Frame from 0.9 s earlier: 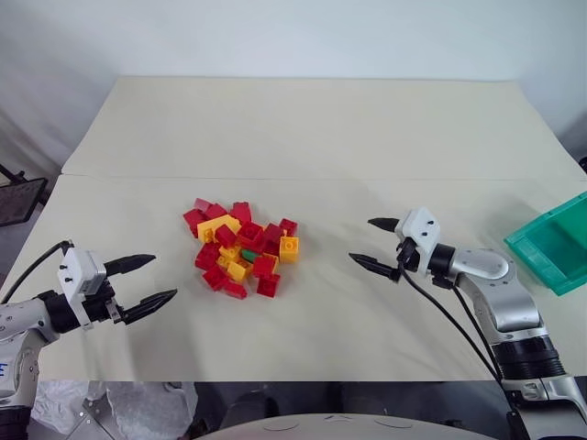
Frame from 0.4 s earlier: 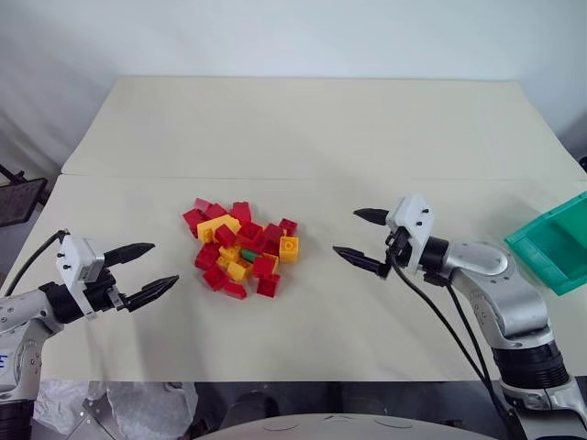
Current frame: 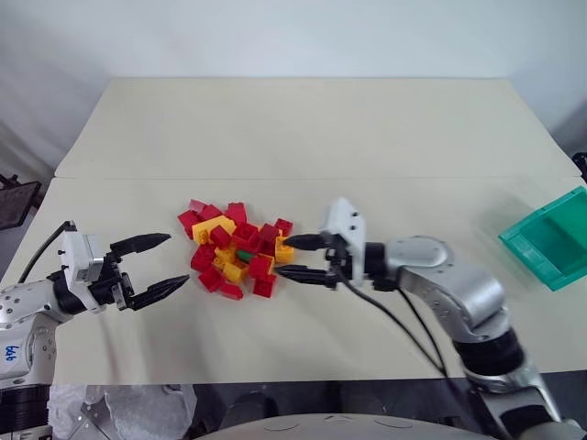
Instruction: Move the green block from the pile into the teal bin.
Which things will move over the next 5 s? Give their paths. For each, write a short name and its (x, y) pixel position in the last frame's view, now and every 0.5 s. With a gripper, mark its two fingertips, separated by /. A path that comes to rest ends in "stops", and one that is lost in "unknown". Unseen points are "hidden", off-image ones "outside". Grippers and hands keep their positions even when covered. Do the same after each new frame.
green block: (245, 255) (241, 255) (244, 251) (244, 250) (247, 249) (247, 250) (249, 250) (251, 250) (248, 251) (262, 241) (303, 215)
red block: (246, 236) (241, 236) (262, 203) (267, 195) stops
red block: (251, 245) hidden (260, 213) (256, 213) (256, 213) (257, 213) (258, 213) (260, 213) hidden hidden hidden
red block: (269, 234) hidden hidden (282, 226) (284, 223) (284, 216) (286, 216) hidden (283, 215) (285, 215) (288, 212)
red block: (283, 227) (282, 228) hidden (314, 231) (315, 231) (315, 230) (317, 231) hidden hidden hidden hidden
red block: (260, 267) hidden (256, 269) hidden hidden (292, 281) stops
red block: (220, 236) (217, 238) (226, 229) (228, 226) stops
yellow block: (284, 249) hidden (286, 251) hidden hidden (299, 230) (300, 238) (302, 243) hidden hidden hidden
yellow block: (265, 263) hidden (262, 264) hidden hidden (289, 263) (292, 263) stops
left gripper: (172, 236)/(190, 276) (178, 241)/(193, 284) (180, 242)/(196, 285) (184, 241)/(199, 284) (183, 241)/(199, 283) (182, 238)/(200, 280) (181, 236)/(197, 278) (182, 236)/(197, 278) (183, 241)/(199, 285) (196, 242)/(211, 288) (229, 233)/(239, 283)
right gripper: (283, 242)/(273, 269) (229, 257)/(227, 263) (251, 223)/(253, 226) (230, 253)/(230, 256) (250, 262)/(249, 265) (286, 232)/(283, 238) (371, 228)/(365, 259) (329, 226)/(318, 265) (255, 230)/(249, 270) (252, 230)/(248, 263) (293, 208)/(284, 230)

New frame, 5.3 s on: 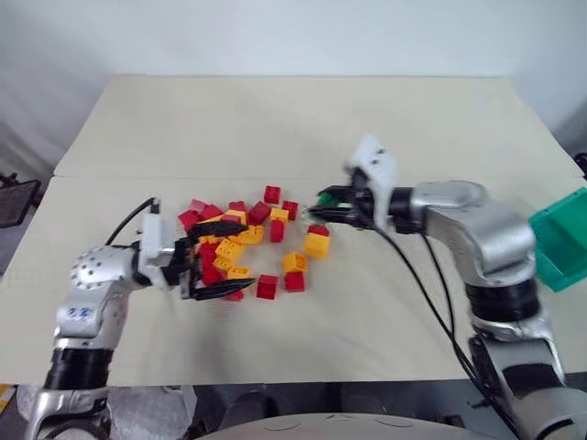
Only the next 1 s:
green block: (328, 199) (538, 184) hidden
red block: (271, 194) hidden (284, 193)
left gripper: (249, 227)/(256, 280) (335, 205)/(345, 250) (357, 201)/(371, 246)
right gripper: (317, 194)/(306, 211) (531, 177)/(513, 184) outside

